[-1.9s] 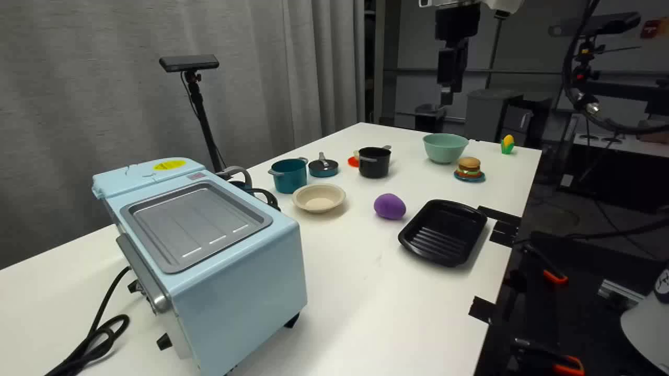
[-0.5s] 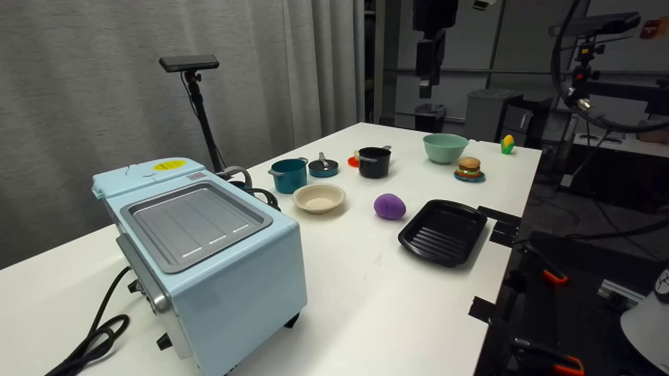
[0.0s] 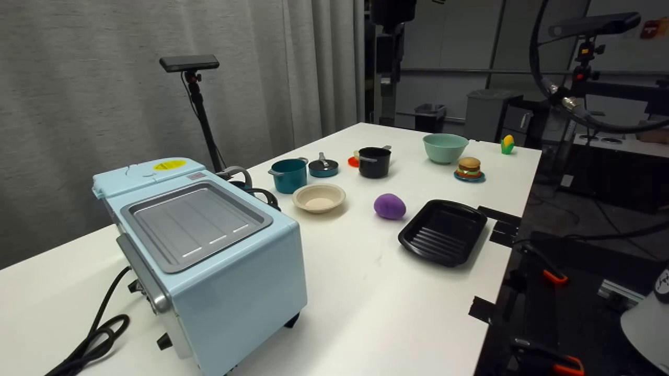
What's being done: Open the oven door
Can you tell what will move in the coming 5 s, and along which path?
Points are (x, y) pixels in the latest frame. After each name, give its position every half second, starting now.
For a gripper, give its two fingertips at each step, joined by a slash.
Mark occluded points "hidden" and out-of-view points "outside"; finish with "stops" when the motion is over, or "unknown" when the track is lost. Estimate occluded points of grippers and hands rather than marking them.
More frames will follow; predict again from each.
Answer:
gripper: (396, 80)/(389, 94) (360, 91)/(353, 106) (332, 107)/(324, 124) (304, 129)/(294, 147) (298, 132)/(287, 151) (286, 148)/(275, 170) (278, 160)/(265, 185) (273, 167)/(260, 192) (274, 171)/(261, 197) (283, 174)/(274, 203) (283, 172)/(274, 202)

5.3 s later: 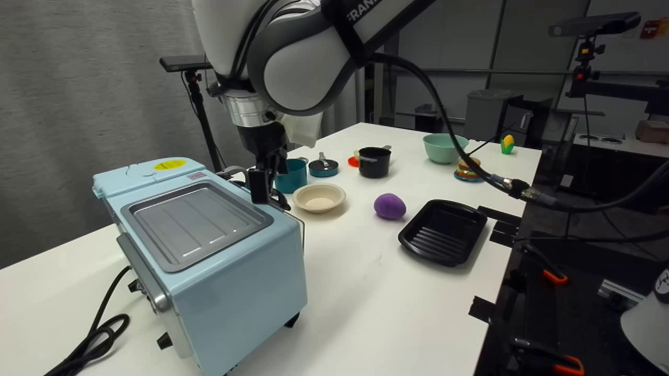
glass oven door with handle: (268, 231) (269, 230) (271, 230) (275, 230) (279, 230) (284, 231) (289, 234) (292, 241) (294, 246) stops
gripper: (283, 172)/(273, 202) (285, 170)/(274, 200) (289, 169)/(278, 198) (298, 175)/(288, 203) (301, 174)/(292, 203) (307, 176)/(301, 205) (314, 178)/(310, 209) (317, 185)/(315, 216) (309, 195)/(308, 228) stops

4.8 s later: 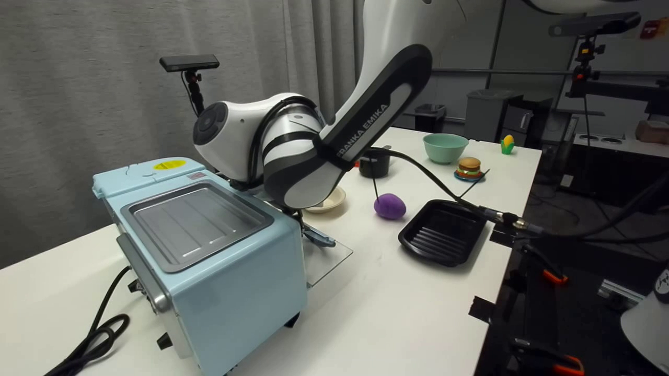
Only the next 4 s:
gripper: (306, 195)/(305, 227) (300, 192)/(297, 225) (293, 191)/(288, 223) (292, 184)/(284, 215) (296, 175)/(286, 205) (299, 170)/(287, 199) (307, 174)/(294, 202) stops

